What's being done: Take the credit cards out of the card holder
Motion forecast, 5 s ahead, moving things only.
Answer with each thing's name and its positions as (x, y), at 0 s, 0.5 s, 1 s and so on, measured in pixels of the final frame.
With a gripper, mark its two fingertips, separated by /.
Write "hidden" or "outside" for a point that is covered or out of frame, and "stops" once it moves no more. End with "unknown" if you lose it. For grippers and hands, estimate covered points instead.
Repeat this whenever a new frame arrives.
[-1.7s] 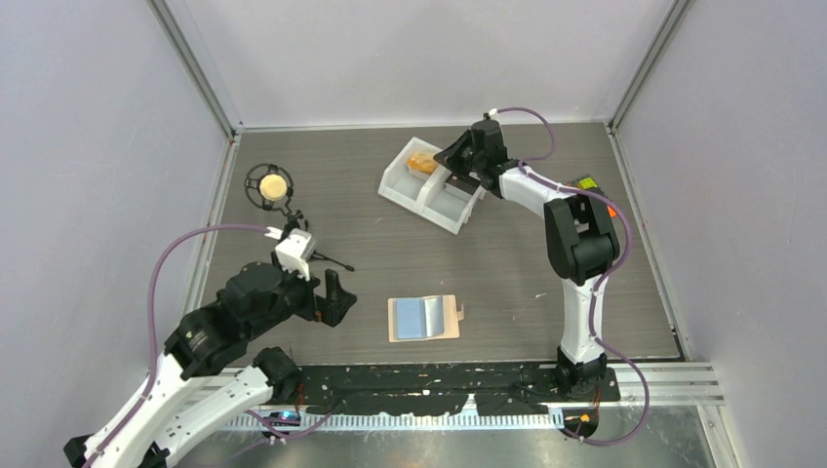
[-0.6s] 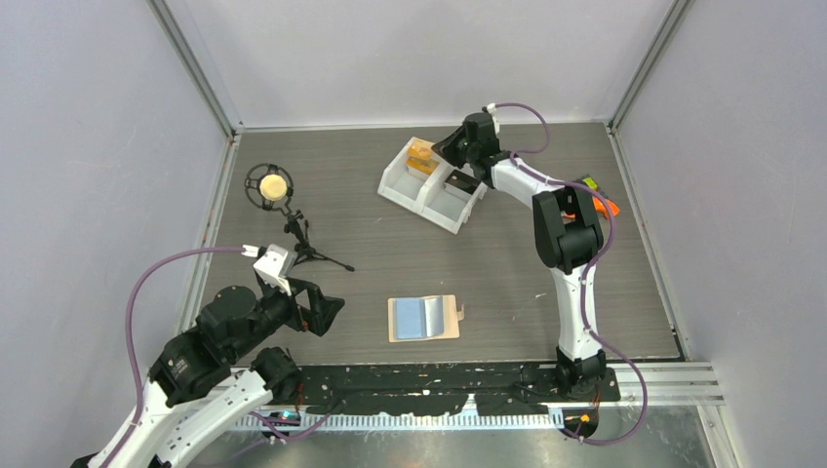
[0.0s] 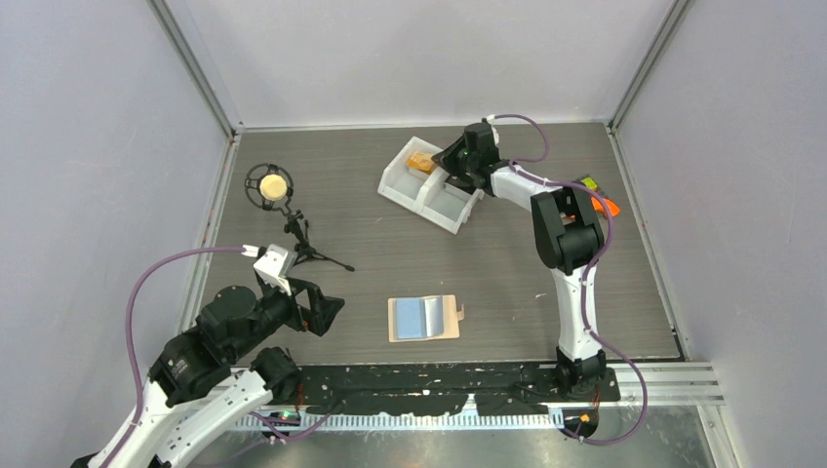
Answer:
robot's left gripper: (309, 282)/(344, 298) (309, 282)/(344, 298) (309, 282)/(344, 298) (309, 281)/(345, 296) (332, 291)/(366, 304) (331, 292)/(365, 303) (325, 290)/(360, 300) (325, 290)/(360, 300) (326, 291)/(361, 300) (336, 294)/(368, 303) (362, 304)/(376, 306)
robot's right gripper: (434, 159)/(435, 160) (435, 158)/(436, 158) (437, 155)/(441, 159) (446, 137)/(453, 143) (451, 214)/(459, 217) (404, 297)/(427, 293) (394, 312)/(423, 306) (398, 314)/(426, 307) (399, 310)/(421, 305) (403, 309)/(421, 305) (407, 305)/(421, 303)

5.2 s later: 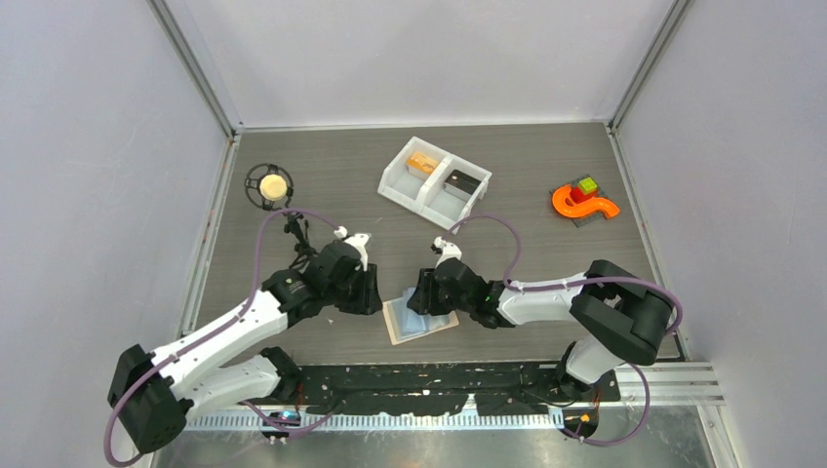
robot's left gripper: (370, 303)/(381, 305) (367, 292)/(381, 294) (361, 298)/(375, 300) (359, 298)/(374, 300) (360, 303)/(374, 304) (368, 307)/(381, 307) (382, 303)/(391, 304) (400, 289)/(408, 290) (397, 291)/(403, 292) (399, 294)/(405, 294) (406, 293)/(411, 293)

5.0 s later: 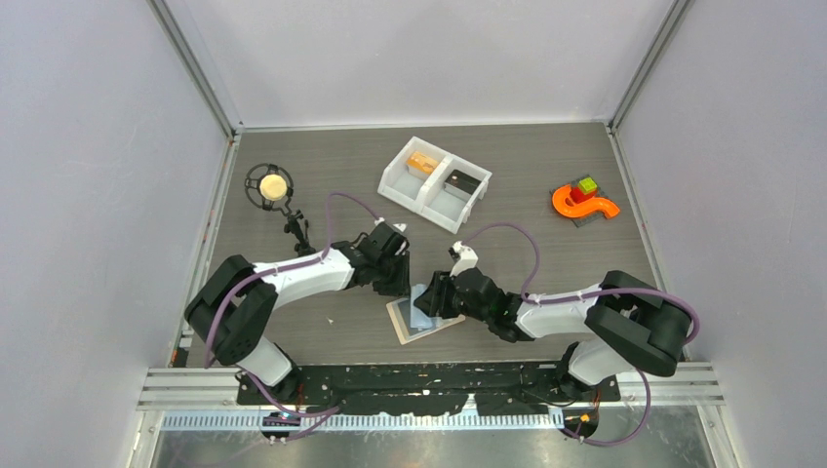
robot's left gripper: (405, 294)/(410, 294) (419, 290)/(425, 290) (417, 289)/(423, 288) (373, 277)/(390, 276) (361, 289)/(381, 288) (363, 293)/(383, 292) stops
robot's right gripper: (415, 302)/(427, 301) (423, 293)/(446, 290) (433, 293)/(450, 290) (394, 315)/(422, 303) (398, 323)/(423, 311) (400, 322)/(424, 311) (401, 324)/(427, 312) (402, 324)/(427, 312) (403, 322)/(425, 312) (405, 321)/(430, 310) (407, 321)/(433, 309)

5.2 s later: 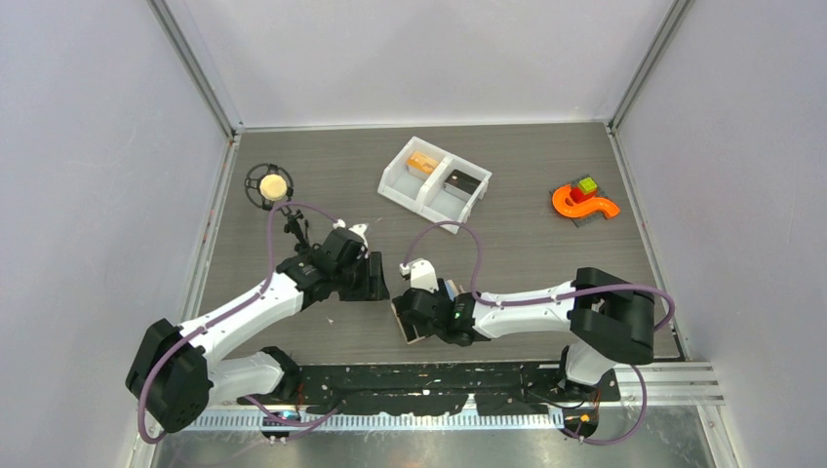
robot's left gripper: (369, 295)/(387, 294) (372, 296)/(389, 295) (381, 301)/(395, 301) (386, 301)/(399, 301) (387, 301)/(400, 301) (406, 300)/(417, 299) (419, 299)/(429, 297) (421, 298)/(431, 296) stops
robot's right gripper: (408, 324)/(434, 312) (410, 320)/(431, 310) (413, 319)/(433, 311) (417, 315)/(436, 307) (438, 304)/(457, 299) (445, 292)/(461, 288) (445, 294)/(458, 292) (442, 295)/(453, 292) stops

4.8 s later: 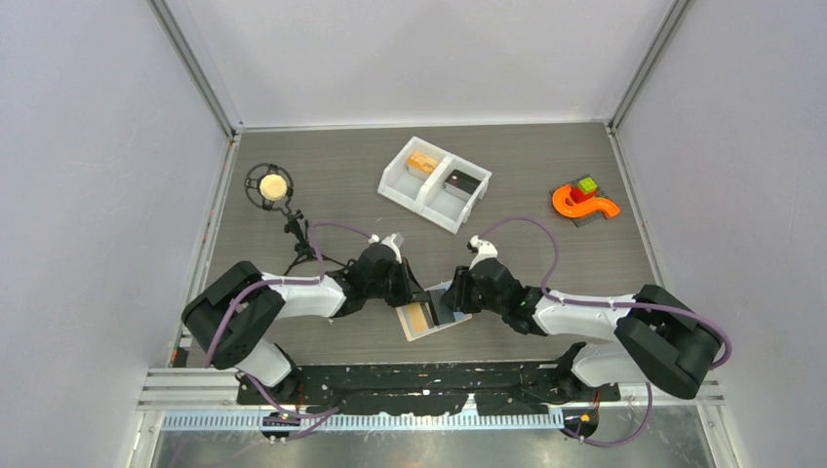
black credit card: (441, 306) (433, 306) (418, 303) (417, 295) (418, 290) (417, 291) (418, 289) (421, 286) (426, 285) (424, 299) (423, 305)
robot's left gripper: (428, 297)/(428, 297) (424, 296)/(424, 296) (412, 293)/(412, 293) (402, 286)/(402, 286) (404, 280)/(405, 280) (400, 282)/(400, 281) (401, 281)/(401, 281) (395, 286)/(403, 277) (382, 286)/(396, 282) (401, 267)/(411, 281) (418, 283)/(421, 302)
robot's right gripper: (443, 299)/(450, 298) (448, 299)/(456, 299) (457, 279)/(467, 276) (456, 285)/(463, 277) (433, 310)/(439, 293) (429, 306)/(432, 298) (426, 303)/(426, 302) (433, 295)/(433, 294) (443, 293)/(443, 293) (439, 304)/(439, 303) (436, 309)/(437, 309)

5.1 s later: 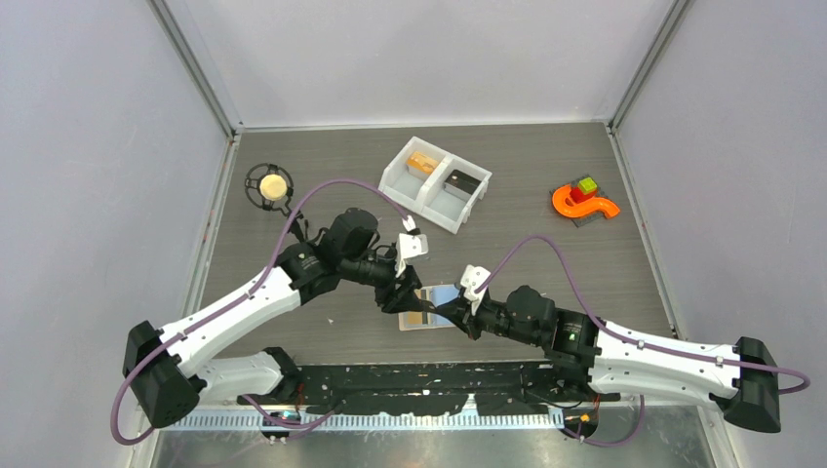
black credit card: (424, 305) (421, 307) (417, 280) (417, 237) (411, 215) (411, 209) (408, 208) (409, 206) (420, 198) (446, 186) (467, 177)
robot's left gripper: (421, 288)/(424, 308) (425, 302)/(425, 303) (418, 259)/(418, 259) (402, 228)/(403, 228) (396, 208)/(396, 207) (394, 203)/(393, 203) (392, 205)/(392, 205) (392, 206)/(391, 204) (402, 221)/(396, 209) (405, 237)/(411, 226) (354, 244)/(382, 243)
robot's right gripper: (436, 309)/(437, 308) (436, 306)/(437, 305) (445, 280)/(459, 267) (448, 257)/(461, 251) (436, 238)/(447, 235) (428, 227)/(437, 224) (418, 226)/(427, 221) (420, 221)/(421, 220) (440, 211)/(440, 211) (464, 195)/(464, 195) (479, 182)/(480, 183)

